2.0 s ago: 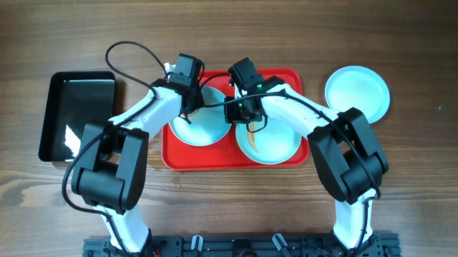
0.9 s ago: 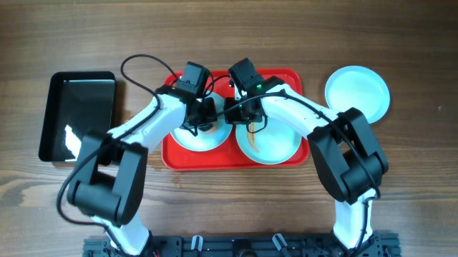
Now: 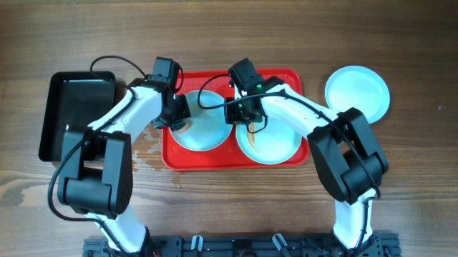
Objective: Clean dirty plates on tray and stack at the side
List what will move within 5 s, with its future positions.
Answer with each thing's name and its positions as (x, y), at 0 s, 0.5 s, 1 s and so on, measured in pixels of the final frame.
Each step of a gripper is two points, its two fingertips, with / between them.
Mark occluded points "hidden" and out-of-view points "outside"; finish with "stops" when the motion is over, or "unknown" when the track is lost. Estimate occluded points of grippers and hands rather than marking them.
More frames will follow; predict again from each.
light blue plate: (201, 121) (199, 122) (210, 95) (216, 78) (225, 69) (223, 80) (204, 96) (199, 117) (198, 121) stops
orange and green sponge: (182, 126) (175, 110) (175, 115) (175, 116) (175, 116) (175, 117) (182, 115) (196, 120) (204, 125) (199, 132) (181, 133)
robot's left gripper: (178, 118)/(178, 118) (170, 100)/(170, 100) (173, 105)/(173, 105) (173, 105)/(174, 105) (172, 108)/(173, 108) (172, 109)/(173, 108) (182, 105)/(182, 105) (197, 109)/(197, 109) (203, 117)/(203, 117) (204, 124)/(204, 124) (172, 137)/(172, 137)
robot's right gripper: (230, 120)/(231, 120) (229, 119)/(229, 119) (241, 83)/(241, 83) (253, 56)/(253, 55) (249, 49)/(249, 49) (246, 62)/(246, 62) (234, 89)/(234, 89) (229, 115)/(229, 115) (227, 115)/(227, 115) stops

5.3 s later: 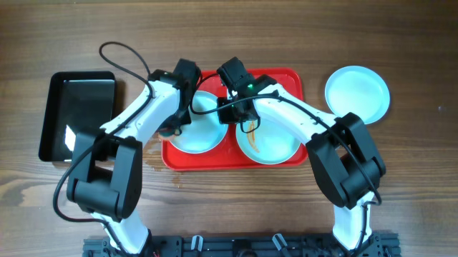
light blue plate: (197, 122) (196, 123) (196, 124) (197, 126) (197, 126) (197, 126) (197, 126) (197, 126) (196, 122) (207, 102) (227, 64)
orange and green sponge: (168, 133) (203, 111) (205, 119) (182, 129) (177, 148) (181, 145) (185, 143) (184, 141) (174, 137) (184, 119) (186, 119)
robot's left gripper: (165, 124)/(165, 124) (201, 103)/(201, 103) (203, 110)/(203, 110) (181, 124)/(181, 124) (176, 143)/(177, 143) (189, 106)/(189, 106) (198, 115)/(198, 115) (180, 139)/(180, 139) (168, 131)/(168, 131) (181, 111)/(181, 111) (183, 110)/(183, 110)
robot's right gripper: (226, 117)/(226, 117) (226, 117)/(226, 117) (227, 118)/(227, 118) (227, 118)/(227, 118) (226, 118)/(226, 118) (226, 117)/(226, 117) (226, 118)/(226, 118) (226, 118)/(226, 118) (225, 118)/(225, 118) (235, 94)/(235, 94) (256, 53)/(256, 53)

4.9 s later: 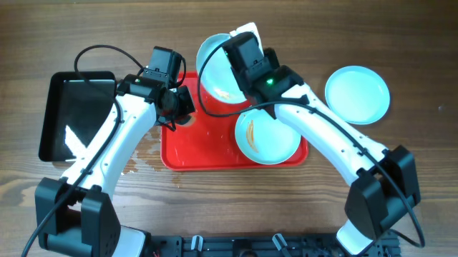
light blue plate: (228, 69) (231, 55) (239, 55) (238, 59) (240, 67) (275, 71) (333, 72) (366, 76) (362, 85) (358, 93) (357, 94)
robot's right gripper: (257, 57)/(257, 57) (254, 41)/(255, 40) (259, 39)/(259, 39) (255, 47)/(255, 47) (260, 47)/(260, 47) (285, 57)/(286, 57) (379, 75)/(379, 75) (388, 100)/(388, 100) (383, 97)/(390, 105) (323, 88)/(334, 95) (283, 118)/(294, 119)

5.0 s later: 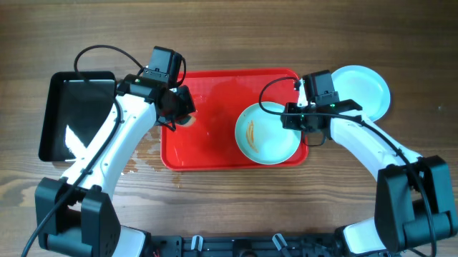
light blue plate: (268, 133) (268, 133) (268, 133) (264, 133) (243, 130) (227, 118) (222, 121) (227, 127) (231, 124) stops
orange and green sponge: (186, 119) (186, 119) (186, 119) (186, 119) (186, 119) (195, 117) (215, 118) (216, 120) (221, 125) (233, 132) (215, 133)
robot's left gripper: (183, 110)/(183, 110) (183, 110)/(183, 110) (183, 109)/(183, 109) (183, 109)/(183, 109) (183, 109)/(183, 109) (190, 107)/(190, 107) (215, 109)/(215, 109) (216, 110)/(216, 110) (223, 116)/(223, 116) (235, 123)/(236, 123) (213, 126)/(213, 126)
robot's right gripper: (283, 118)/(294, 119) (288, 117)/(301, 119) (292, 129)/(301, 130) (291, 132)/(295, 132) (272, 133)/(272, 133) (254, 117)/(255, 117) (249, 123)/(249, 123) (257, 127)/(258, 127) (262, 124)/(262, 124) stops

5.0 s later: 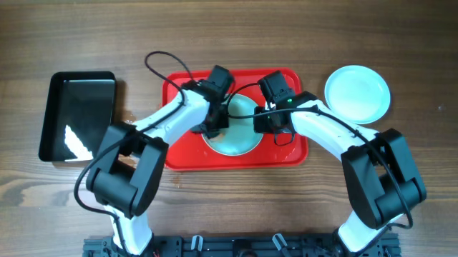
orange and green sponge: (215, 133) (216, 117) (226, 113) (225, 121) (207, 126) (224, 109) (232, 115) (210, 129) (210, 128) (218, 127) (229, 135)
robot's left gripper: (213, 126)/(213, 126) (207, 116)/(207, 116) (231, 107)/(232, 107) (224, 109)/(224, 109) (205, 118)/(205, 118) (225, 100)/(225, 99) (234, 107)/(234, 107) (207, 122)/(207, 122) (198, 123)/(198, 123) (226, 116)/(226, 116) (233, 129)/(234, 129)

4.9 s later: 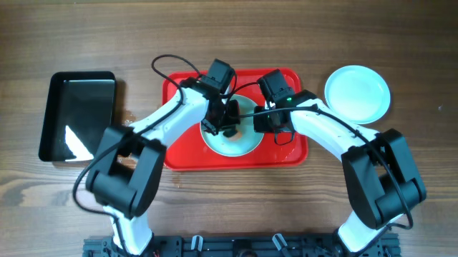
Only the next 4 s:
light blue plate: (232, 125) (233, 126) (229, 120) (233, 121) (257, 93) (275, 65) (273, 68) (274, 64) (274, 59)
orange and green sponge: (233, 133) (215, 143) (214, 115) (202, 98) (192, 109) (192, 119) stops
robot's left gripper: (235, 125)/(235, 125) (213, 135)/(213, 135) (207, 106)/(207, 106) (190, 84)/(190, 84) (187, 100)/(187, 100) (191, 108)/(191, 108) stops
robot's right gripper: (263, 125)/(264, 125) (263, 126)/(264, 126) (260, 125)/(260, 125) (263, 124)/(264, 124) (280, 88)/(281, 88) (290, 52)/(290, 52) stops

